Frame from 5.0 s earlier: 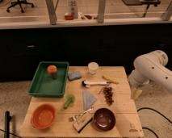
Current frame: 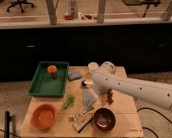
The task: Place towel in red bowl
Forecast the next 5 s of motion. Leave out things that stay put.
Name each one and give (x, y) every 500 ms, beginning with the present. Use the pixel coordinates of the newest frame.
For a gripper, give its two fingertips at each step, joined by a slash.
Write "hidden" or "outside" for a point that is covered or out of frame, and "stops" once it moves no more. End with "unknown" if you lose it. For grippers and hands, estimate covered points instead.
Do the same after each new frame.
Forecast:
robot's right gripper: (102, 106)/(92, 90) (98, 108)/(87, 93) (96, 109)/(85, 95) (96, 111)/(85, 97) (95, 112)/(85, 98) (94, 111)/(86, 101) (95, 111)/(85, 100) (97, 110)/(85, 97) (97, 108)/(84, 96) (94, 106)/(87, 99) (91, 102)/(90, 101)

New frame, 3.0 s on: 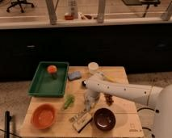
gray folded towel: (89, 100) (89, 101) (89, 101) (89, 101) (89, 101) (86, 101) (82, 102) (79, 103) (75, 104) (71, 104) (68, 105)
robot's right gripper: (95, 111)/(85, 100) (97, 110)/(85, 97) (97, 108)/(84, 96) (94, 106)/(87, 99) (91, 102)/(90, 101) (90, 100)/(89, 99) (88, 99)/(88, 98) (86, 99)/(85, 99) (81, 100)/(80, 99) (76, 101)/(75, 100) (70, 102)/(69, 101)

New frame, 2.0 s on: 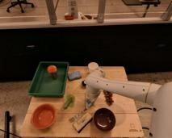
gray folded towel: (89, 101) (86, 101) (82, 102) (79, 103) (75, 104) (71, 104) (68, 105) (64, 106) (61, 106) (57, 107) (54, 108)
robot's right gripper: (91, 102)/(90, 101) (90, 100)/(89, 99) (88, 99)/(88, 98) (86, 99)/(85, 99) (81, 100)/(80, 99) (76, 101)/(75, 100) (70, 102)/(69, 101) (67, 103)/(66, 102) (60, 105)/(59, 104) (56, 106)/(55, 105) (55, 107)/(54, 106)

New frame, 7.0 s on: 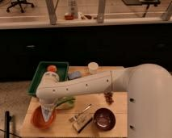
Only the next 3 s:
gray folded towel: (47, 112) (46, 112) (44, 113) (44, 114) (43, 114) stops
robot's right gripper: (48, 111)/(47, 111) (47, 112)/(46, 111) (45, 113)/(44, 112) (46, 114)/(42, 113) (51, 116)/(36, 112) (54, 116)/(33, 112) (54, 115)/(33, 111)

